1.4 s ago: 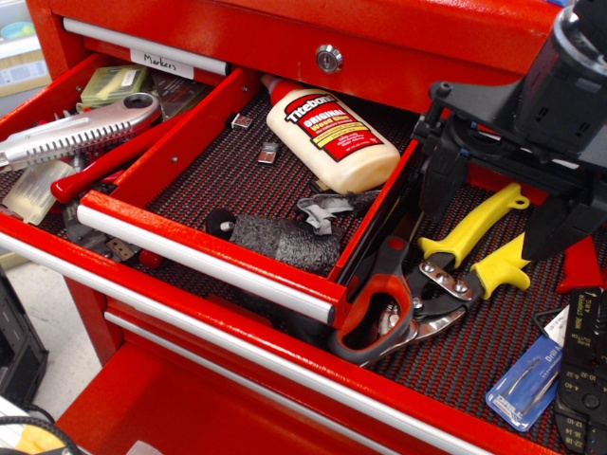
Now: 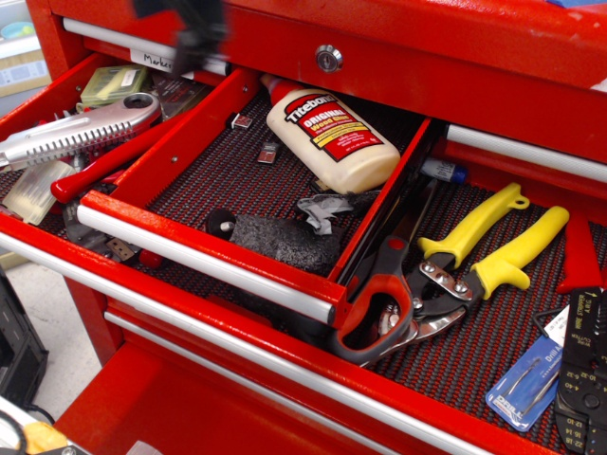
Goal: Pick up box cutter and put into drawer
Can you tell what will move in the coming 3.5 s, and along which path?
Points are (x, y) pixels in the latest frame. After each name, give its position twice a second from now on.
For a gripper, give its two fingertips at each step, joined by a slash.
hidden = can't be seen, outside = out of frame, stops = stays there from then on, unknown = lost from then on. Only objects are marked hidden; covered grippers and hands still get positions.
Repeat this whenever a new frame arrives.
silver box cutter: (78, 134) (78, 134) (78, 134) (77, 135) (76, 117) (117, 117) (185, 149) (254, 181)
black robot gripper: (175, 79)/(201, 63) (89, 114)/(107, 115) (66, 137)/(83, 147) (67, 148)/(80, 161) (71, 130)/(82, 141) (112, 110)/(125, 115) (178, 113)/(194, 112) (245, 116)/(263, 108)

